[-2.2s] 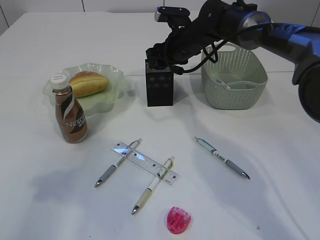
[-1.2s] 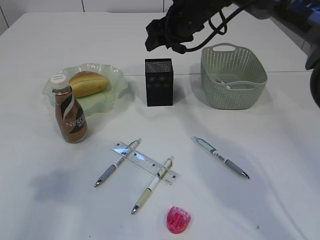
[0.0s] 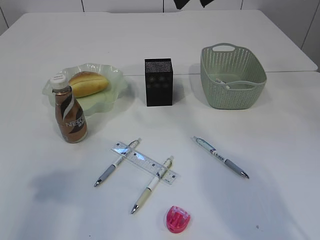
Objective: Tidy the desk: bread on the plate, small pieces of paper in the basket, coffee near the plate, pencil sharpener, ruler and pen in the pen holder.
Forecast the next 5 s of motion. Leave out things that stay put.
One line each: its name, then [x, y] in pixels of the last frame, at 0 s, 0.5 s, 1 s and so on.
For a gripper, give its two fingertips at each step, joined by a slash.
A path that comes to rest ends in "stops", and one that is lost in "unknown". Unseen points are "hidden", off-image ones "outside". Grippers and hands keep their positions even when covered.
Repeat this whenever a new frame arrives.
robot's right gripper: [176, 4]/[197, 2] [211, 30]/[237, 28] [219, 143]/[247, 133] [202, 185]/[227, 164] [197, 204]/[218, 182] [172, 207]/[189, 184] [167, 218]/[184, 194] [168, 224]/[184, 200] [163, 226]/[183, 199] [166, 232]/[185, 205] [166, 232]/[185, 206]

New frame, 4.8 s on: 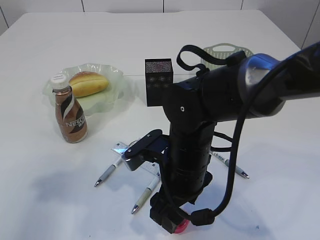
pink pencil sharpener: [178, 220] [178, 220] [178, 220] [178, 220] [178, 220] [178, 220] [178, 220] [178, 220] [178, 220] [174, 213] [156, 182]
robot's right gripper: [166, 232]/[185, 206] [166, 239]/[184, 213] [164, 239]/[183, 213] [162, 237]/[180, 210] [163, 237]/[181, 210] [164, 238]/[181, 211] outside/[187, 214] outside/[187, 213] [171, 236]/[183, 217] [171, 234]/[182, 217] [146, 196]/[160, 182]

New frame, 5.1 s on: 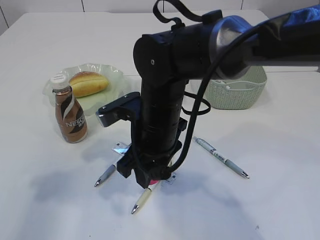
pink pencil sharpener: [150, 173] [147, 125] hidden hidden hidden hidden hidden hidden hidden hidden hidden
robot's right gripper: [142, 187]/[156, 173] [137, 134]/[152, 124] [131, 90]/[148, 82] [147, 77]/[163, 70] [162, 58]/[178, 52] [157, 51]/[172, 47] [158, 59]/[172, 56] [152, 55]/[167, 53] [151, 63]/[165, 61] stops

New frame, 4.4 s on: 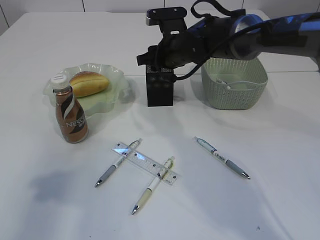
robot's right gripper: [151, 63]/[165, 60] [153, 64]/[167, 62] [152, 64]/[167, 62] [152, 64]/[167, 62] [151, 64]/[168, 62] [152, 66]/[168, 64] [159, 57]/[177, 54] [172, 45]/[190, 39] [178, 56]/[196, 47] [171, 80]/[188, 71] [133, 110]/[148, 96]

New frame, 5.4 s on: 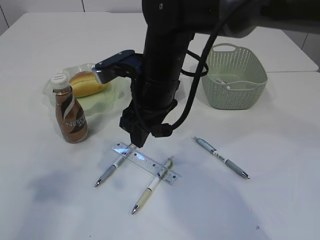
clear plastic ruler: [145, 163] [145, 163] [145, 163] [145, 163] [145, 163] [145, 163] [145, 163] [145, 163] [145, 163] [144, 162] [138, 147]
robot's right gripper: [134, 142]/[149, 127] [137, 159]/[152, 143] [136, 155]/[150, 139] [132, 155]/[146, 139] [132, 161]/[146, 145] [133, 168]/[147, 152] [134, 170]/[147, 154] [134, 171]/[147, 155] [134, 172]/[147, 157] [136, 169]/[144, 160] [129, 152]/[136, 143]

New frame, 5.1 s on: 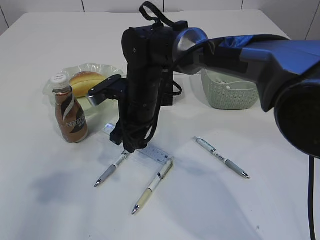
clear plastic ruler: [137, 144] [124, 127] [118, 102] [130, 60] [131, 29] [140, 26] [150, 23] [158, 24] [159, 28] [159, 39] [159, 38]
robot's right gripper: [128, 150]/[135, 141] [120, 136]/[129, 128] [111, 107]/[121, 101] [121, 63]/[132, 59] [121, 31]/[132, 27] [131, 13]/[142, 9] [140, 21]/[150, 17] [150, 20]/[161, 16] [151, 26]/[162, 22] [151, 31]/[162, 29] [151, 33]/[162, 31]

